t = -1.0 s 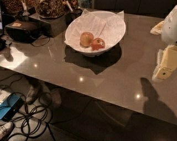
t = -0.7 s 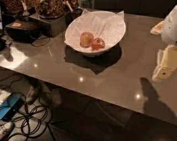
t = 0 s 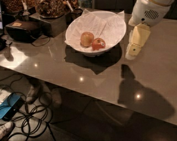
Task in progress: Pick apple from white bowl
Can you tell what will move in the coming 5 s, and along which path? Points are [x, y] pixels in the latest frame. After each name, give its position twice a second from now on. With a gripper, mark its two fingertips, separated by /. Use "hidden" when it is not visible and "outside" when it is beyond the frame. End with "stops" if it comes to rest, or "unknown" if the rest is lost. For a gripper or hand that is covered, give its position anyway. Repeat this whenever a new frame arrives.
robot gripper: [129, 58]/[130, 44] [124, 56]/[125, 41] [117, 52]/[118, 38] [109, 48]/[110, 35] [101, 44]/[102, 32] [98, 42]/[100, 31] [96, 43]/[98, 31] [95, 45]/[97, 33] [93, 47]/[96, 35] [93, 48]/[96, 36] [93, 49]/[96, 37]

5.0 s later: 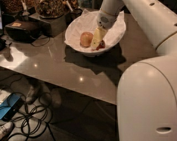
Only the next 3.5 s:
red apple with sticker: [98, 45] [98, 45] [98, 45] [98, 45] [98, 45] [101, 41] [103, 36] [104, 33]
robot gripper: [93, 49]/[96, 37] [95, 51]/[96, 39] [95, 52]/[97, 41] [96, 52]/[97, 42] [96, 51]/[97, 44] [98, 49]/[100, 41] [101, 45]/[102, 36] [102, 43]/[103, 33]

